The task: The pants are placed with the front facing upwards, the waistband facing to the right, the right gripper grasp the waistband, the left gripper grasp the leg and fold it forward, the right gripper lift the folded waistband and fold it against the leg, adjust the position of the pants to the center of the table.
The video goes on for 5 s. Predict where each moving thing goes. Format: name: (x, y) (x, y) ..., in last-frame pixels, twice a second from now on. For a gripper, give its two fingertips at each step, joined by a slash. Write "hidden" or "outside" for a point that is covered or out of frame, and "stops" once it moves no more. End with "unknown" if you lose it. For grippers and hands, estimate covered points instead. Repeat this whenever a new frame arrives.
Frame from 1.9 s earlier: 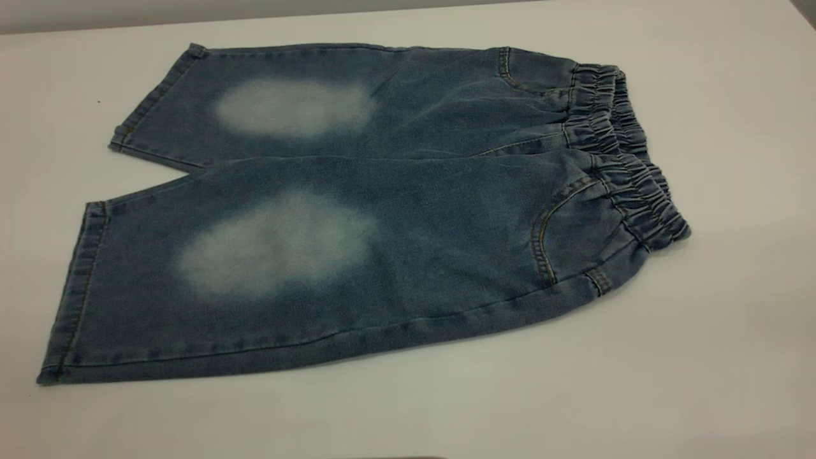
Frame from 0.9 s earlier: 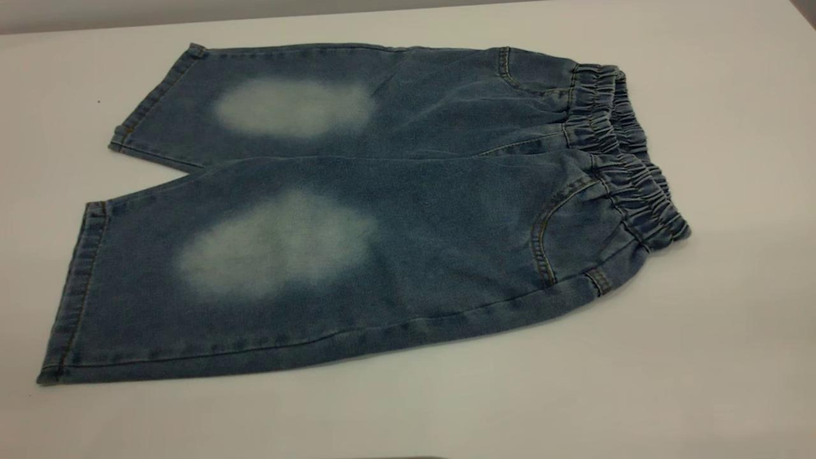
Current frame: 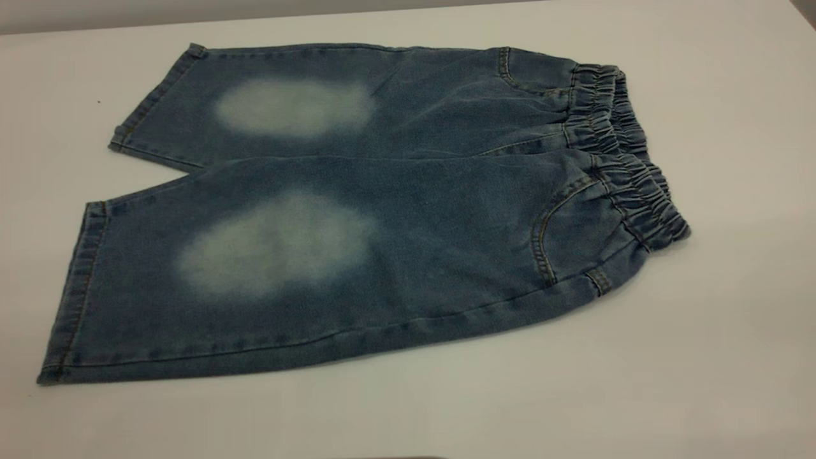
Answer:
blue denim pants: (354, 208) (354, 208) (354, 208) (354, 208) (354, 208) (351, 208) (349, 208) (346, 207) (341, 205) stops
robot's left gripper: outside outside outside outside outside outside outside outside/(2, 117) outside/(42, 212) (9, 333)/(73, 325) (35, 346)/(96, 337)
robot's right gripper: outside outside (799, 46)/outside (667, 156)/(716, 189) (630, 213)/(675, 243) (632, 197)/(676, 225) (614, 203)/(649, 230) (627, 208)/(628, 209) (633, 152)/(635, 153) stops

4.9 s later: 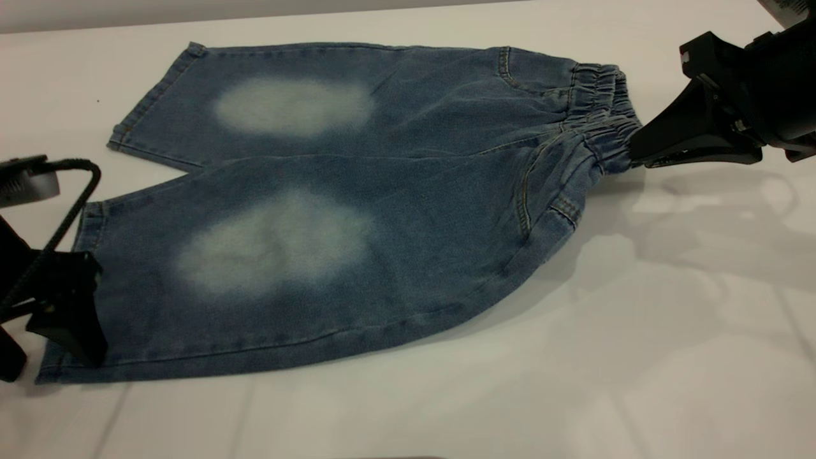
blue denim pants: (338, 203) (338, 201) (346, 166) (352, 124) (363, 110) (369, 102) (372, 99) (367, 107) stops
robot's left gripper: (30, 342)/(92, 333) (63, 339)/(76, 338) (60, 212)/(65, 211) (51, 35)/(56, 35) outside outside outside outside outside outside outside
robot's right gripper: (634, 147)/(636, 149) (634, 147)/(636, 149) (638, 113)/(640, 114) (633, 57)/(635, 59) (628, 24)/(630, 26) (614, 15)/(616, 16) (619, 32)/(623, 34) (617, 5)/(651, 39) (627, 74)/(657, 114) (612, 96)/(637, 137) (585, 116)/(593, 128)

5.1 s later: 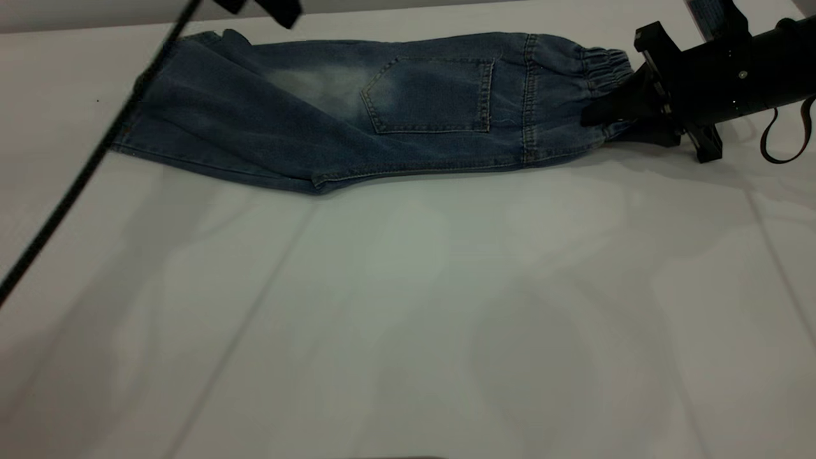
blue denim pants: (365, 108) (371, 99) (381, 92) (380, 92) (360, 92) (350, 94) (346, 99) (343, 105) (342, 106) stops
robot's left gripper: outside (334, 71)/(374, 85) (409, 80)/(448, 98) (273, 10)/(314, 28) (248, 69)/(287, 86) (258, 75)/(298, 88) outside outside outside outside (431, 57)/(470, 72)
robot's right gripper: (586, 118)/(590, 124) (607, 16)/(610, 22) outside outside outside outside outside (288, 20)/(323, 38) outside outside outside

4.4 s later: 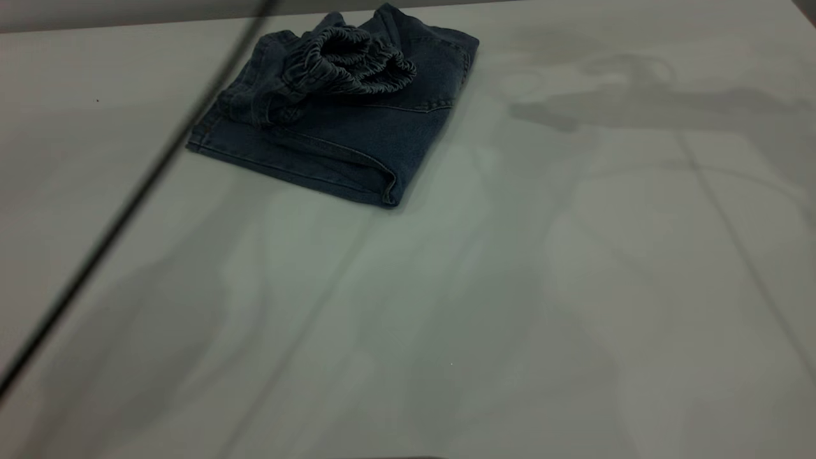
blue denim pants: (342, 106) (338, 102) (334, 97) (330, 93) (330, 97) (331, 99) (377, 108) stops
robot's left gripper: outside (442, 58)/(481, 71) outside/(347, 16) outside (308, 15)/(324, 47) (316, 71)/(328, 100) (373, 91)/(412, 107) (362, 27)/(400, 50) outside outside outside

